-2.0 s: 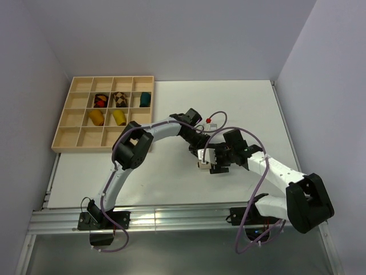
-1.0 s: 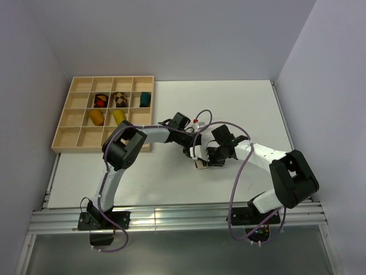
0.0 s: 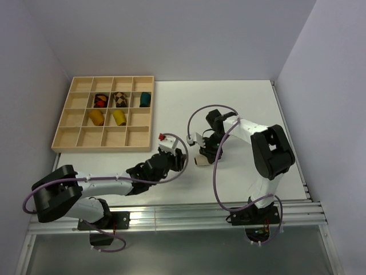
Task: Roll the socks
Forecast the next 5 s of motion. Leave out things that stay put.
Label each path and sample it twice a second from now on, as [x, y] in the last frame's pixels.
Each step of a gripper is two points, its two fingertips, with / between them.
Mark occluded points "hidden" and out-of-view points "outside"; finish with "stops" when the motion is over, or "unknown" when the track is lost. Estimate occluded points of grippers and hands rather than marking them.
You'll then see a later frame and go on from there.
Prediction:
robot's left gripper: [180, 152]/[187, 155] [199, 161]/[207, 170] [203, 161]/[209, 171] [205, 157]/[209, 168] [208, 158]/[212, 168] [209, 159]/[211, 164] [210, 157]/[213, 168] [211, 158]/[215, 169] [210, 156]/[215, 167] [206, 154]/[214, 168] [203, 151]/[211, 166]
robot's right gripper: [211, 163]/[210, 158] [211, 163]/[210, 159] [211, 163]/[211, 159] [213, 164]/[212, 160] [216, 164]/[215, 161] [217, 164]/[216, 161] [218, 163]/[217, 160] [219, 163]/[219, 160] [219, 163]/[219, 160] [216, 164]/[215, 161] [215, 165]/[214, 162]

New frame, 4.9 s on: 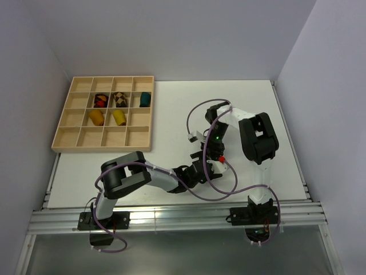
beige and brown sock roll: hidden hidden hidden hidden hidden hidden [222, 149] [208, 142] [189, 129] hidden hidden
robot's left gripper: [203, 151]/[211, 166] [206, 151]/[213, 165] [209, 155]/[212, 162] [210, 155]/[212, 163] [211, 159]/[211, 159] [212, 156]/[212, 156] [211, 154]/[212, 155] [201, 150]/[201, 150] [183, 133]/[184, 133] [145, 115]/[146, 115] [135, 122]/[136, 122]
robot's right gripper: [215, 165]/[214, 162] [217, 162]/[217, 159] [217, 162]/[217, 160] [218, 161]/[218, 158] [219, 162]/[218, 158] [216, 158]/[217, 149] [229, 146]/[234, 139] [235, 140]/[241, 133] stops

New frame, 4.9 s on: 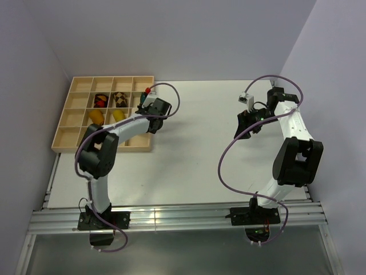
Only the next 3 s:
robot's left gripper: [136, 120]/[137, 120] [136, 120]/[137, 120] [144, 122]/[145, 122] [142, 122]/[146, 121] [139, 121]/[149, 120] [139, 110]/[153, 108] [182, 117]/[196, 120]
robot's right gripper: [234, 138]/[241, 132] [234, 141]/[241, 135] [234, 143]/[242, 137] [234, 144]/[242, 138] [234, 144]/[242, 138] [234, 137]/[243, 131] [233, 121]/[246, 112]

